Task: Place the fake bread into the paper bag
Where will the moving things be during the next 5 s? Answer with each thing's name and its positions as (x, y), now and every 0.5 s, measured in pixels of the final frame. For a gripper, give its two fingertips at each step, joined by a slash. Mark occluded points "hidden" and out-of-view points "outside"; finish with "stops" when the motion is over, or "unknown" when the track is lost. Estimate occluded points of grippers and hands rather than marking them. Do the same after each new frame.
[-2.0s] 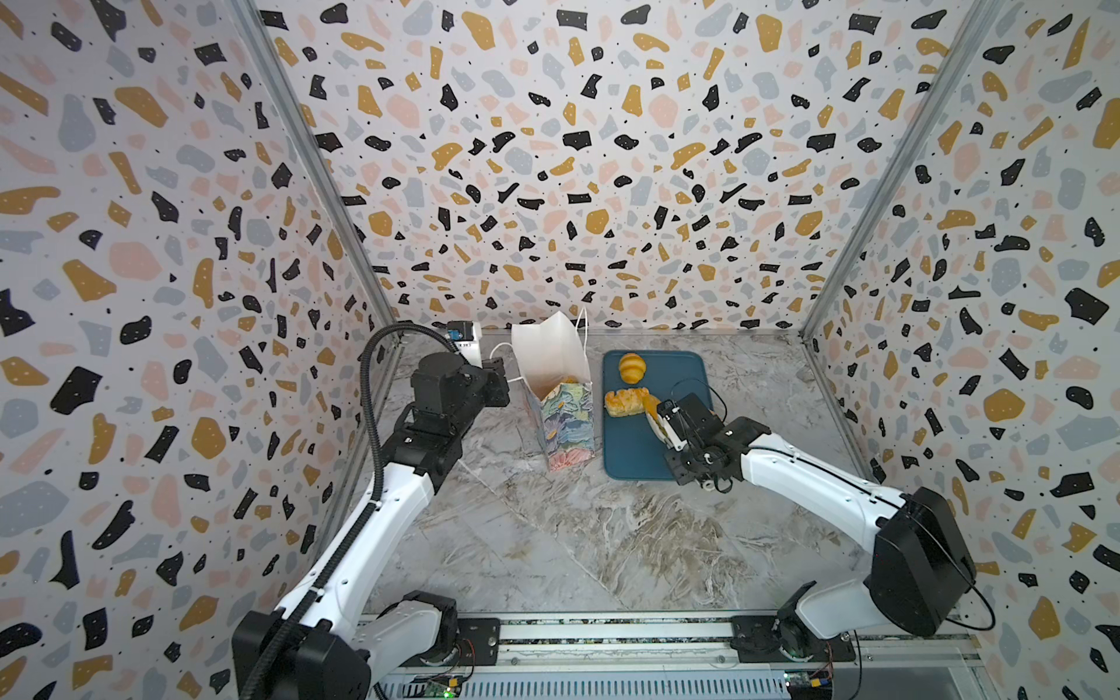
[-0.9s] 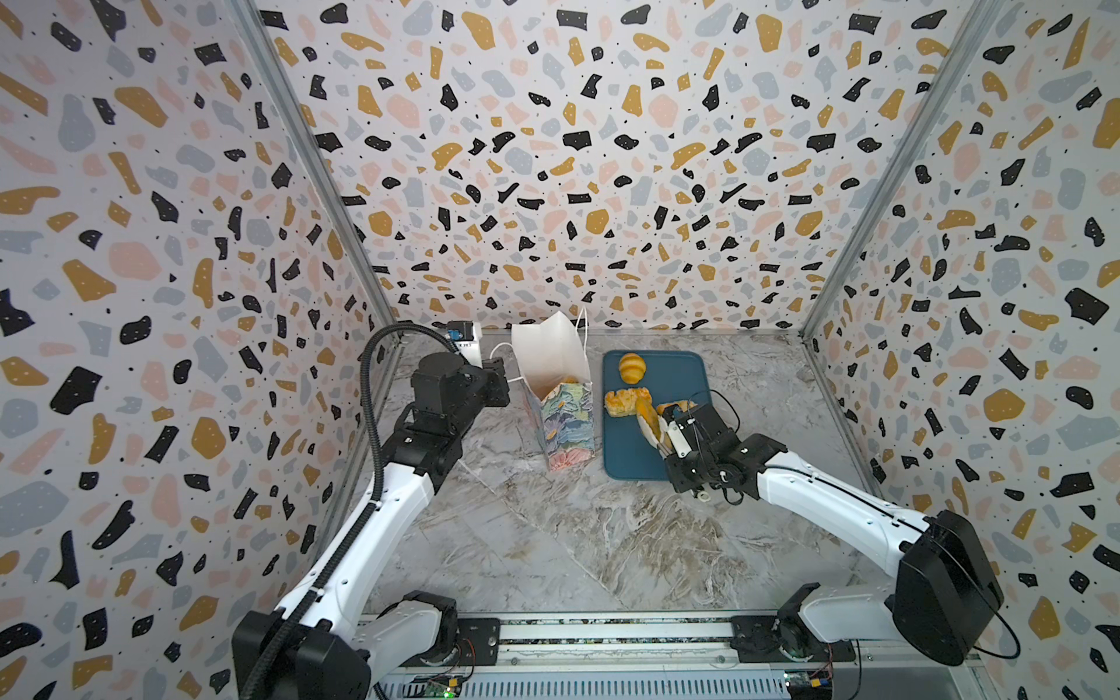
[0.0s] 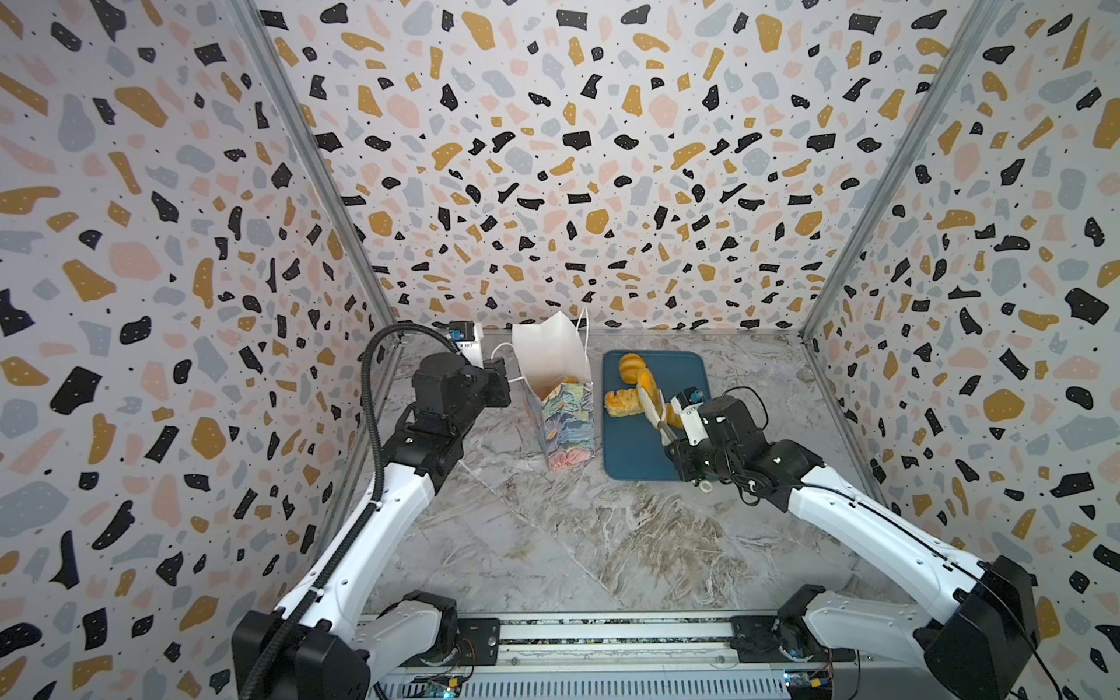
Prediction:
smooth orange bread piece: (651, 394) (649, 366) (649, 332) (633, 313) (613, 296) (585, 295) (558, 307) (549, 318) (551, 333) (543, 381) (545, 384)
white-tipped tongs: (675, 437) (675, 418) (675, 394) (661, 378) (644, 364) (620, 362) (596, 370) (586, 378) (586, 390) (581, 401) (594, 401)
right gripper: (667, 446)/(684, 439) (667, 429)/(684, 423) (665, 406)/(684, 401) (653, 390)/(672, 387) (637, 380)/(656, 374) (615, 378)/(634, 372) (591, 384)/(609, 378) (581, 392)/(598, 385) (579, 405)/(597, 398) (576, 413)/(593, 404) (586, 416)/(608, 407)

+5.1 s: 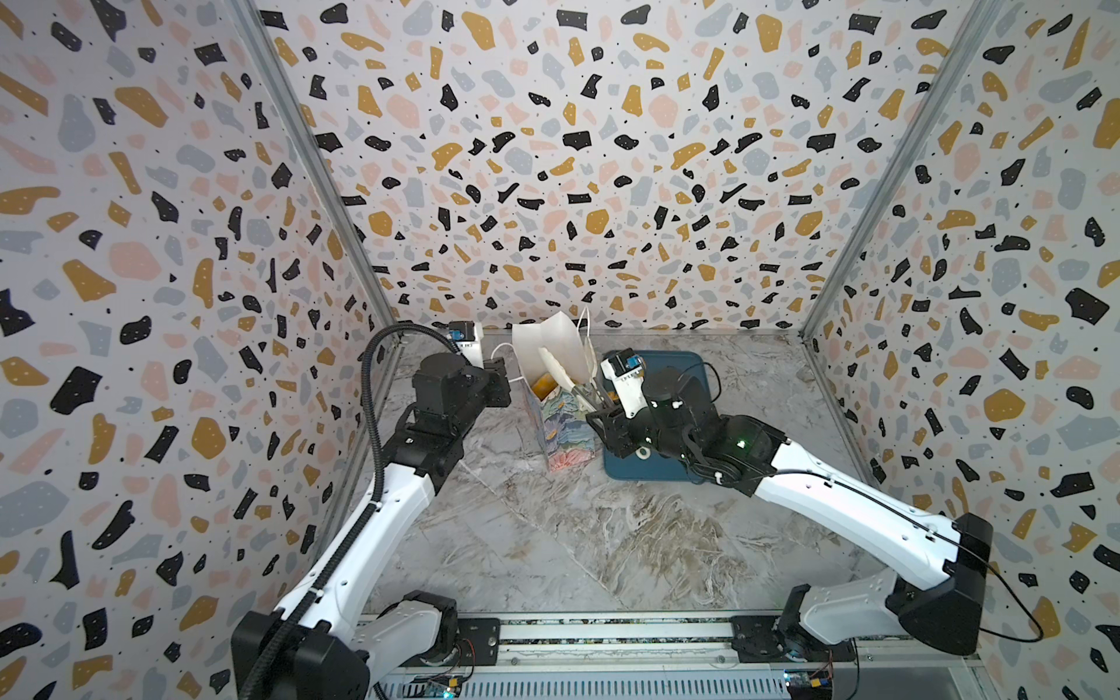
white-tipped tongs: (597, 401) (617, 400) (640, 401) (659, 405) (677, 406) (689, 404) (686, 415) (691, 427) (697, 427) stops
right gripper: (588, 416)/(611, 408) (607, 417)/(631, 409) (628, 418)/(652, 411) (649, 421)/(672, 414) (670, 423)/(692, 415) (687, 422)/(705, 411) (686, 428)/(702, 416) (688, 435)/(702, 422) (693, 434)/(706, 421) stops

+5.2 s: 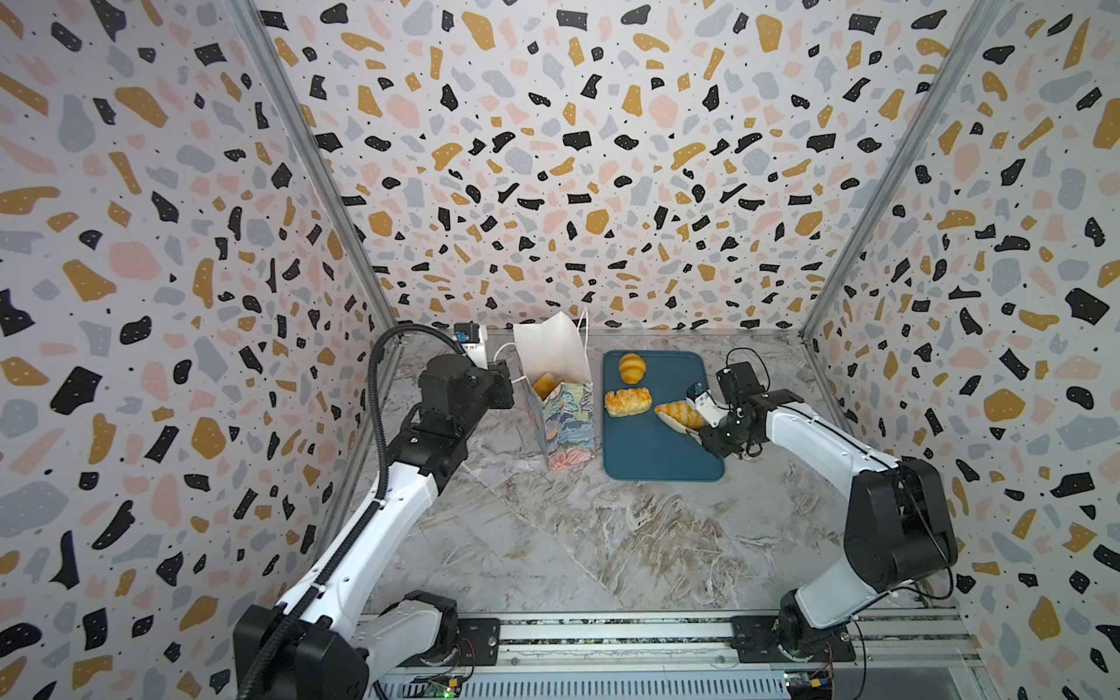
oval golden bread loaf: (679, 415) (676, 416) (674, 418) (675, 426) (669, 422) (666, 410) (662, 402) (663, 391) (665, 379) (658, 362) (644, 338)
white-tipped tongs: (702, 425) (698, 428) (695, 430) (698, 443) (695, 444) (693, 437) (690, 432) (692, 427) (695, 420) (689, 406) (677, 385)
right gripper: (698, 434)/(709, 422) (695, 436)/(705, 423) (691, 437)/(702, 425) (691, 448)/(705, 438) (686, 449)/(702, 441) (683, 444)/(700, 437) (681, 441)/(698, 435) (682, 436)/(700, 432) (684, 429)/(703, 427) (679, 415)/(699, 413) (667, 397)/(688, 394)

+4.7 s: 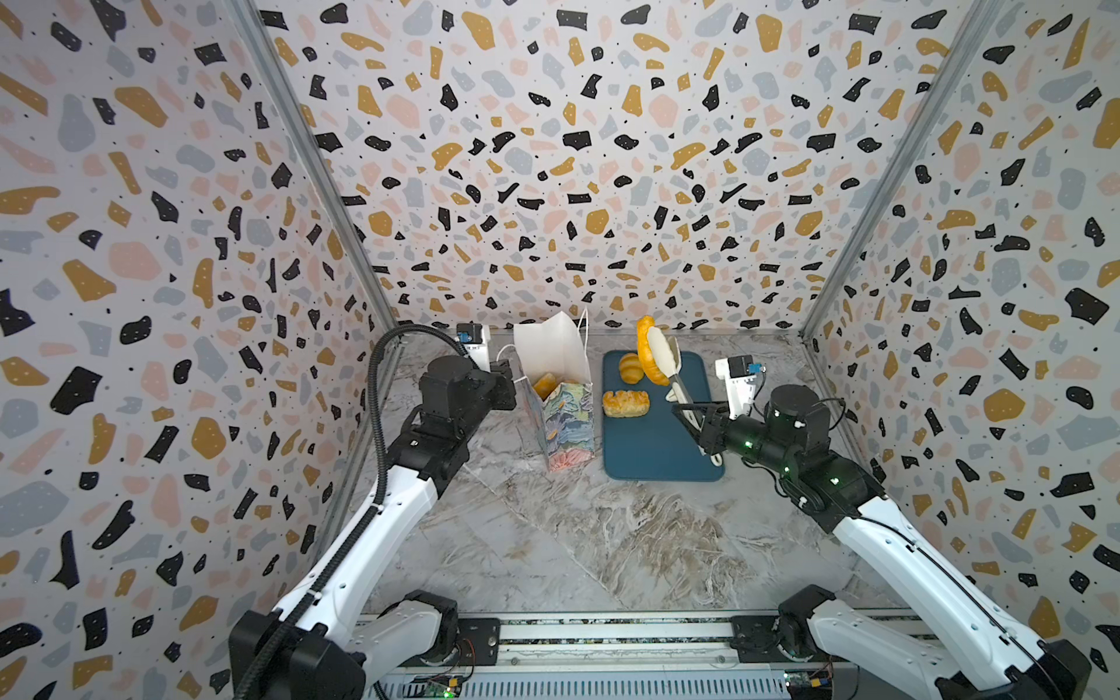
oval golden bread loaf: (653, 352) (631, 333) (598, 321) (566, 319) (544, 328) (542, 332) (546, 347) (550, 379) stops
white-tipped tongs: (686, 397) (666, 380) (638, 369) (608, 366) (586, 370) (583, 371) (583, 371) (583, 371) (590, 371) (616, 371) (648, 380)
right gripper: (675, 408)/(697, 404) (656, 393)/(677, 389) (630, 385)/(651, 379) (602, 384)/(623, 377) (581, 387)/(601, 380) (577, 387)/(596, 380) (576, 387)/(596, 380) (576, 387)/(598, 380) (582, 388)/(605, 381) (605, 389)/(631, 381) (635, 396)/(662, 389)

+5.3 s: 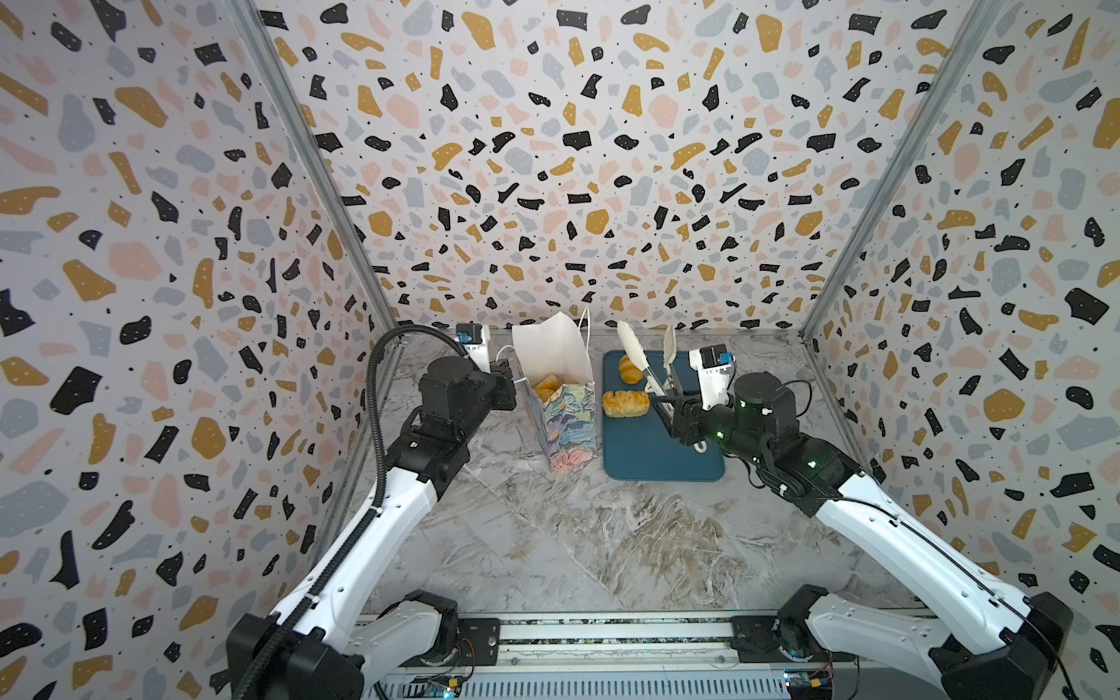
white-tipped tongs: (665, 387) (667, 404) (666, 421) (667, 434) (675, 443) (672, 441) (667, 439) (657, 427) (655, 423) (659, 430) (659, 440)
right gripper: (653, 402)/(679, 395) (655, 419)/(680, 412) (655, 435)/(678, 426) (661, 446)/(679, 431) (669, 451)/(683, 434) (665, 448)/(680, 430) (660, 446)/(675, 429) (654, 435)/(667, 420) (653, 432)/(665, 420) (658, 439)/(670, 427) (657, 449)/(670, 437)

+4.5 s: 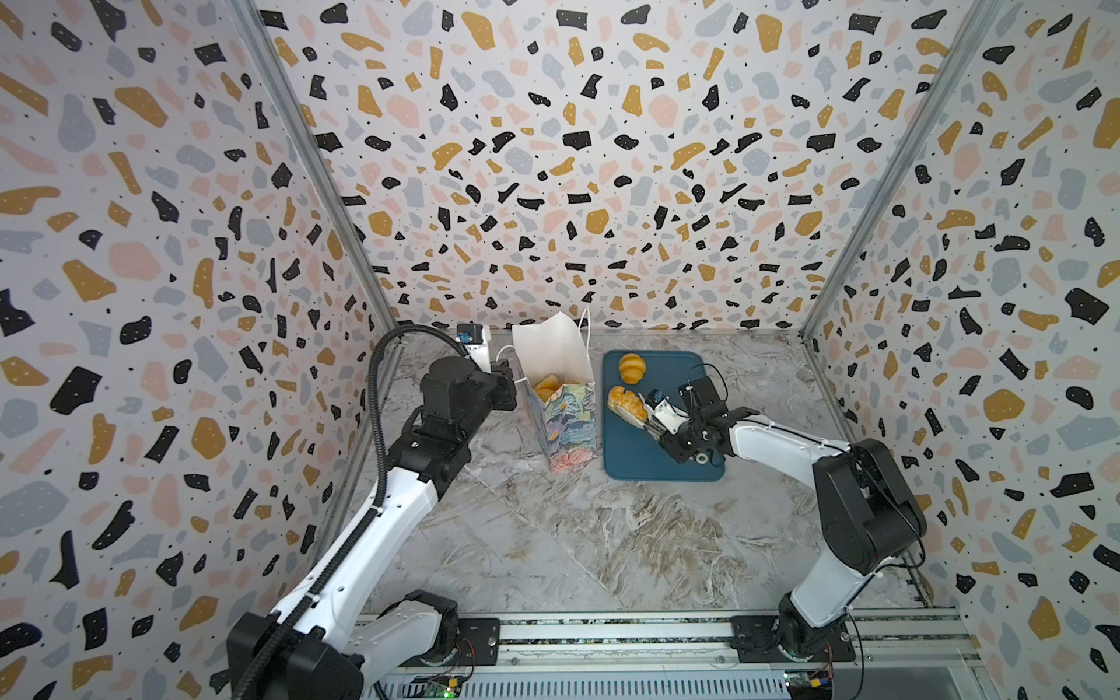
rectangular flaky pastry: (628, 404) (630, 413) (629, 411) (629, 407) (634, 393) (638, 371) (639, 344) (625, 327) (594, 309) (558, 321) (551, 331)
white-tipped tongs: (660, 430) (659, 440) (658, 441) (657, 441) (662, 433) (666, 417) (664, 395) (653, 381) (625, 366) (592, 373) (585, 382)
right gripper: (658, 439)/(670, 427) (657, 449)/(670, 437) (655, 452)/(669, 441) (653, 453)/(669, 444) (657, 445)/(674, 437) (659, 429)/(678, 423) (655, 409)/(675, 404) (642, 395)/(663, 392) (619, 383)/(640, 378) (587, 391)/(607, 384) (581, 397)/(599, 390)

